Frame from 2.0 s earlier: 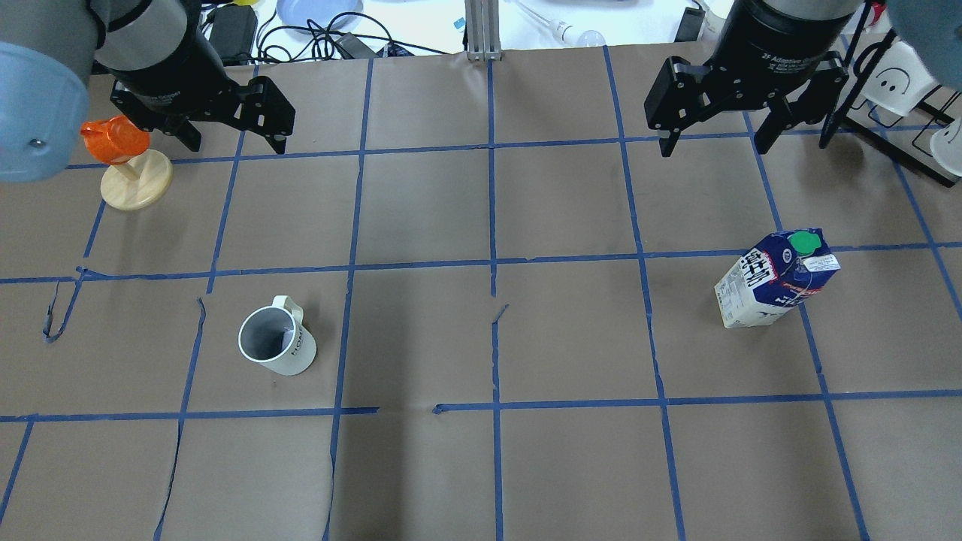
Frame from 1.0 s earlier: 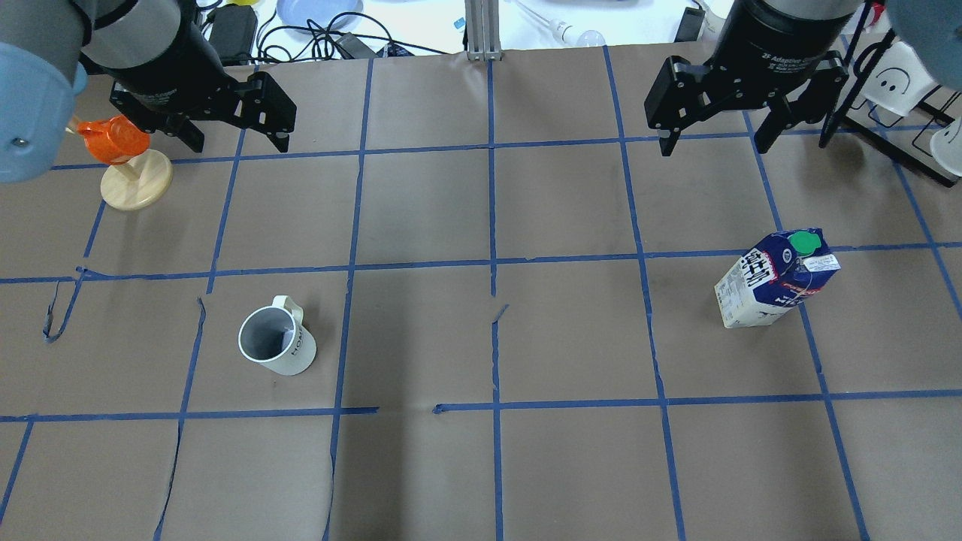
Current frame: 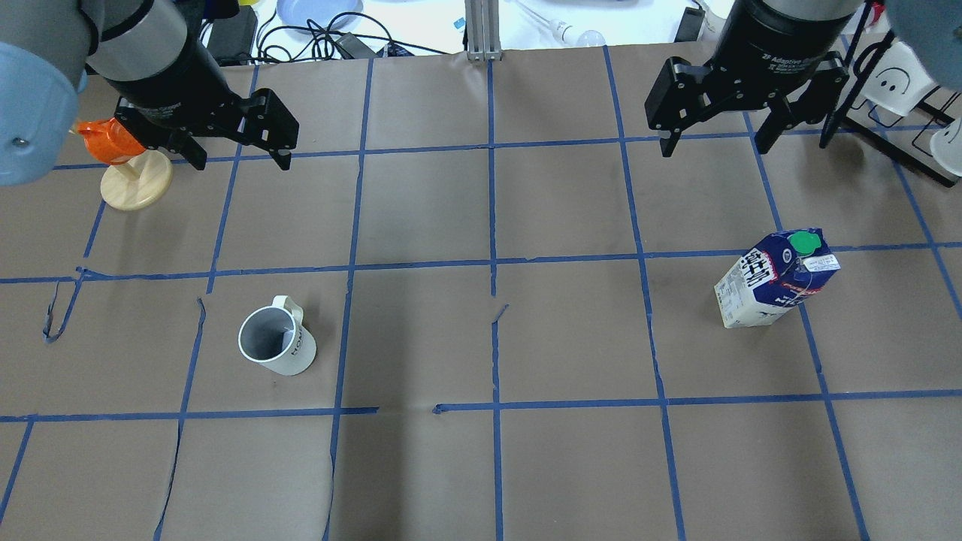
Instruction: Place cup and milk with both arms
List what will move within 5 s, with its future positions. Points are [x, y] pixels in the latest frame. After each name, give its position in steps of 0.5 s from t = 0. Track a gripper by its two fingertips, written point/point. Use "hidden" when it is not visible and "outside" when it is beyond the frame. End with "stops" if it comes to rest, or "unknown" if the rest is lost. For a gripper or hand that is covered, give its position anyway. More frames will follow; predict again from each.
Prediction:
white mug: [278, 337] [278, 337] [278, 337] [278, 337] [278, 337] [278, 337] [279, 335] [282, 328] [341, 306] [431, 317] [481, 332]
robot's left gripper: [206, 163]/[284, 163] [208, 165]/[285, 164] [207, 169]/[283, 168] [181, 249]/[248, 247] [200, 306]/[259, 305] [216, 335]/[272, 333] [233, 348]/[275, 347] [253, 337]/[255, 336] [302, 313]/[305, 313] [412, 321]/[415, 321] [452, 340]/[455, 340]

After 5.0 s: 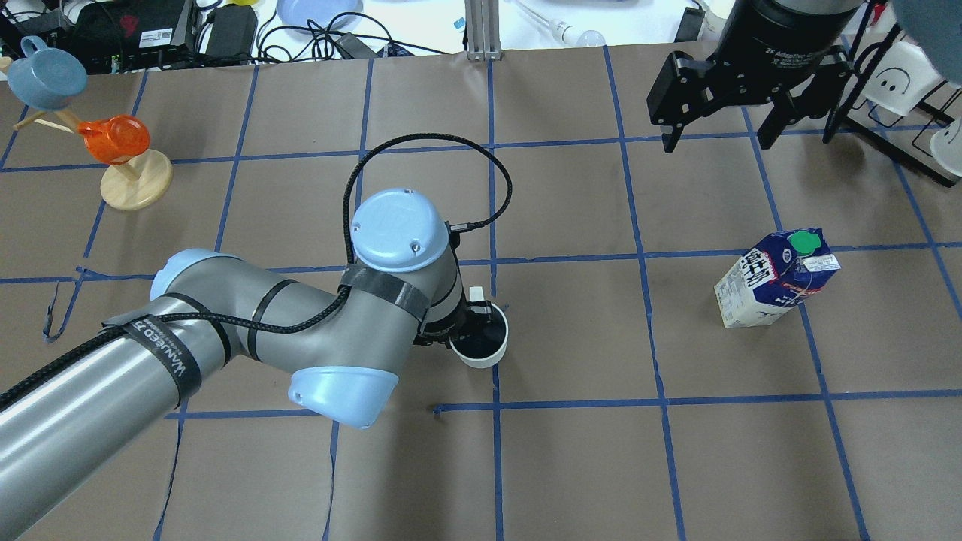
blue and white milk carton: [774, 280] [774, 280] [774, 280] [774, 280] [774, 280] [774, 280] [775, 279] [779, 275] [711, 272] [608, 298] [566, 315]
robot's left gripper: [449, 340]/[452, 340] [464, 340]/[468, 340] [443, 321]/[478, 318] [350, 270]/[412, 272] [223, 187]/[295, 191] [199, 156]/[273, 159] stops
robot's right gripper: [665, 145]/[751, 143] [667, 145]/[753, 143] [673, 151]/[758, 148] [714, 174]/[789, 173] [763, 205]/[831, 206] [754, 254]/[816, 254] [764, 264]/[805, 263] [773, 259]/[797, 258] [706, 253]/[729, 253] [594, 281]/[618, 282] [550, 300]/[574, 303]

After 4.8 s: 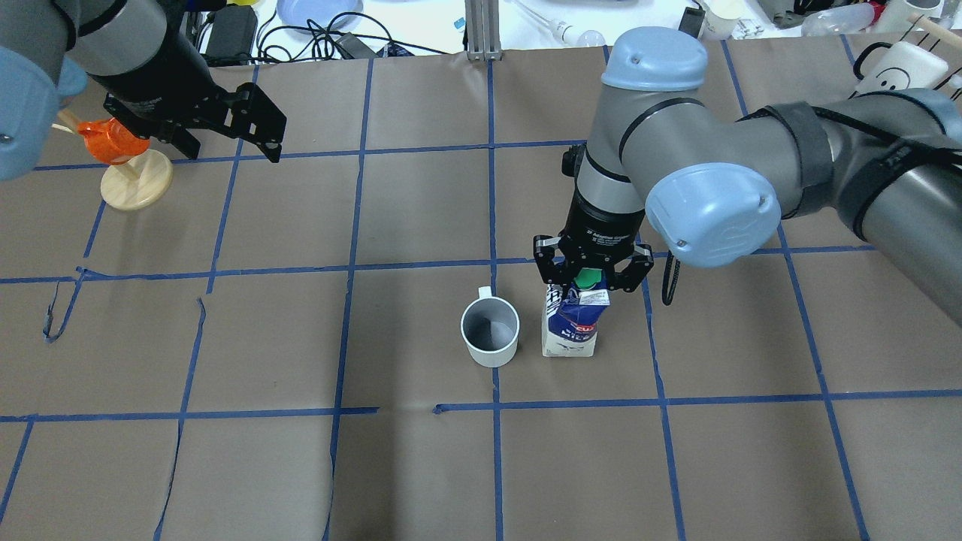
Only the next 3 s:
robot's right gripper: [562, 296]/[585, 298] [544, 300]/[567, 303] [540, 299]/[574, 303] [530, 269]/[593, 276] [561, 184]/[642, 186] [612, 143]/[699, 135] [667, 113]/[755, 108]

